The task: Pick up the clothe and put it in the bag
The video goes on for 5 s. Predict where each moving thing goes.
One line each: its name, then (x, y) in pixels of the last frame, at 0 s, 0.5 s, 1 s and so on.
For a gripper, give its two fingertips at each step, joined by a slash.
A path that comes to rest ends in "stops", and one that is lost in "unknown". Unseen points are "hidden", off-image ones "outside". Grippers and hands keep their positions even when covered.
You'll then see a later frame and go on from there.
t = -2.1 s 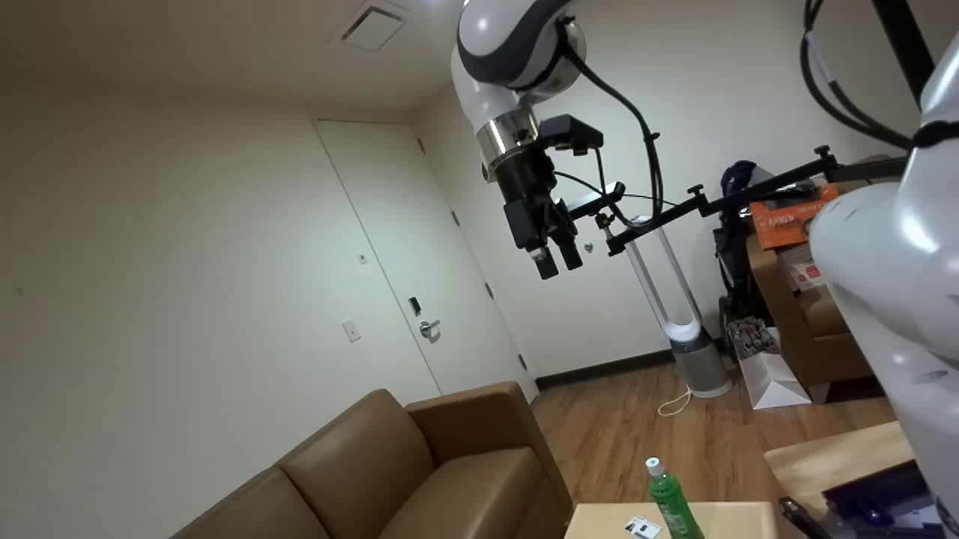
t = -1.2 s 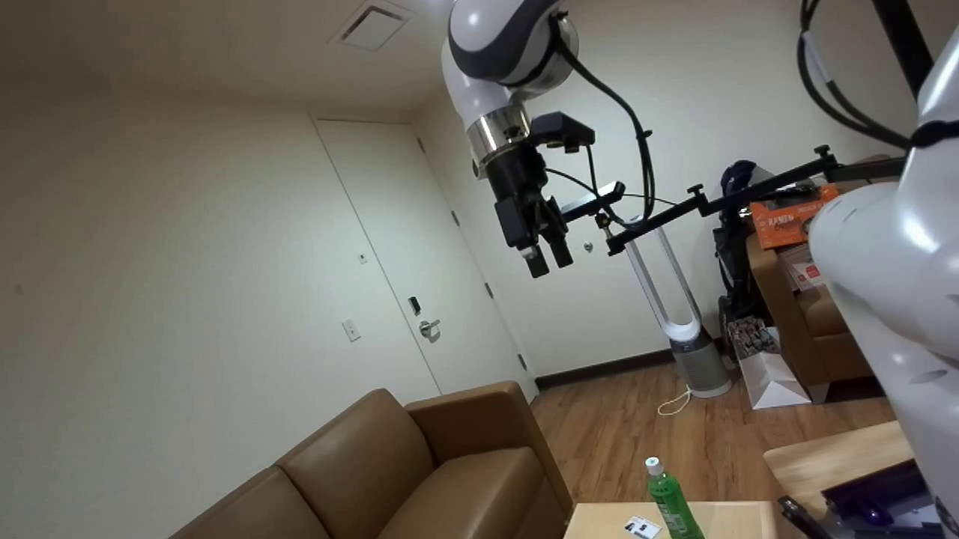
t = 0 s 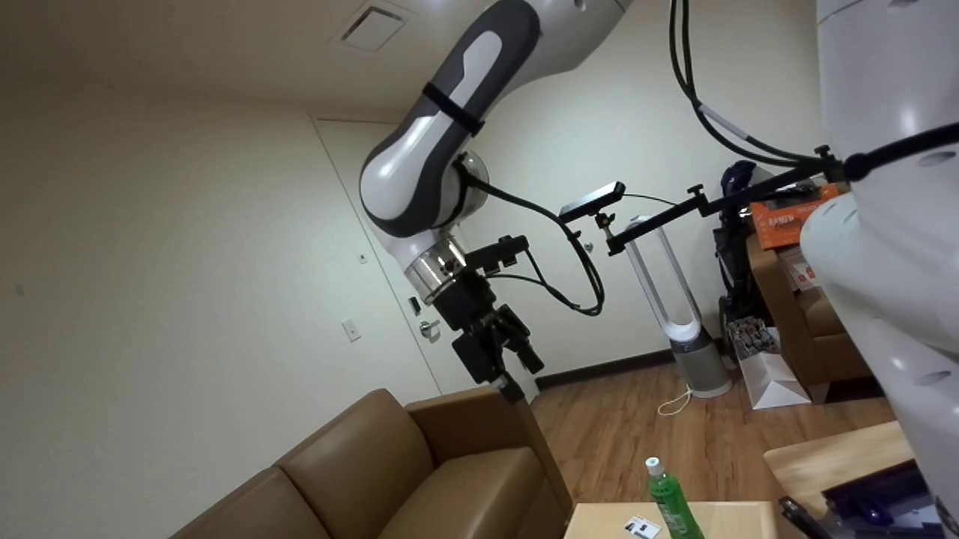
gripper: (539, 370)/(520, 399) (568, 454)/(543, 492) outside outside outside outside outside outside outside outside outside

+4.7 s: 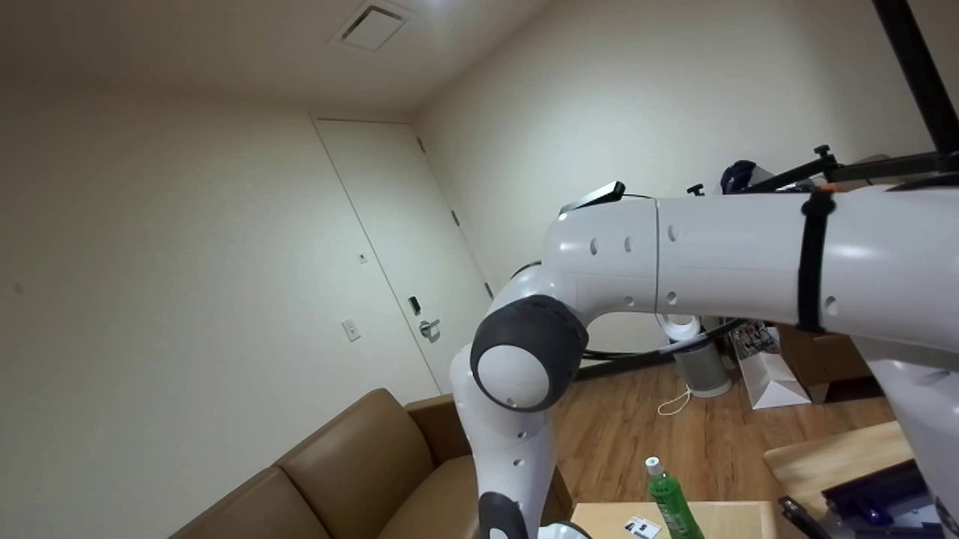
plaid shirt: hidden hidden hidden hidden hidden hidden (539, 505) (539, 505) (531, 493) (523, 481) (556, 475)
gripper: outside outside outside outside outside (570, 525)/(567, 530) (535, 451)/(532, 455) (534, 458)/(531, 462) (511, 431)/(509, 435) (509, 421)/(507, 425) (536, 419)/(535, 424)

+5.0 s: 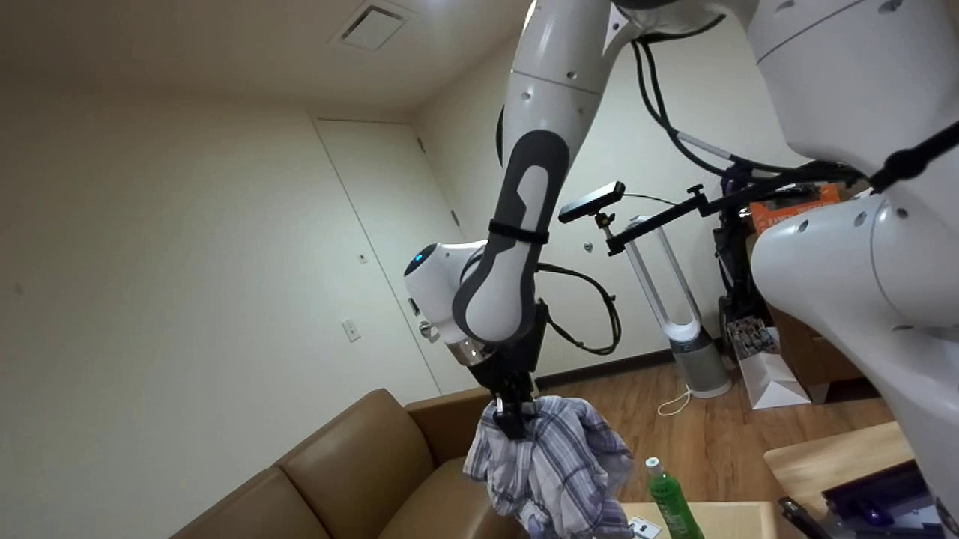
plaid shirt: (556, 475) (547, 452) (494, 417) (463, 400) (420, 380) (317, 342) (234, 398) (331, 499) hidden hidden hidden
gripper: (536, 419)/(535, 424) (523, 390)/(523, 394) (480, 340)/(479, 344) (440, 303)/(439, 308) (415, 291)/(414, 297) (297, 193)/(296, 200) (200, 224)/(199, 232) (275, 464)/(276, 473) outside outside outside

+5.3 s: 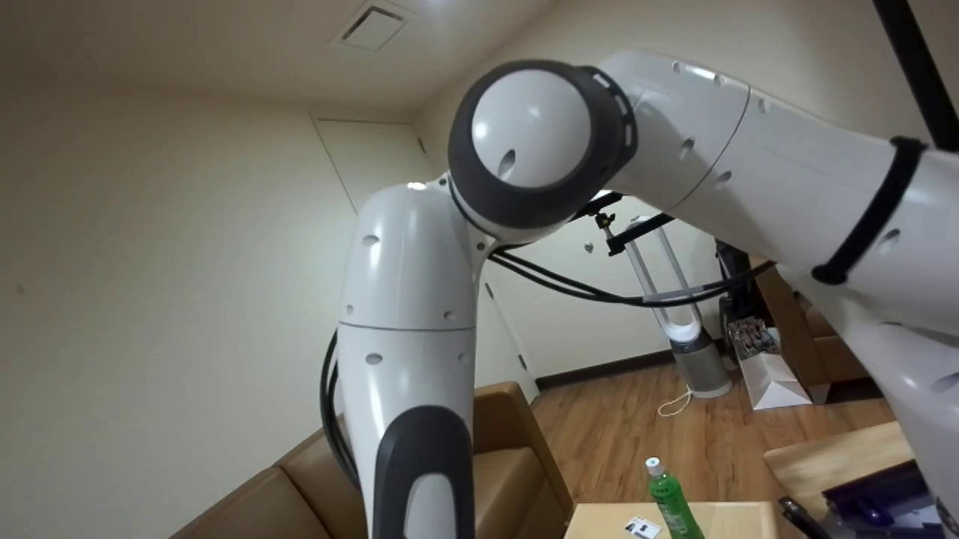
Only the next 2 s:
gripper: outside outside outside outside (466, 525)/outside

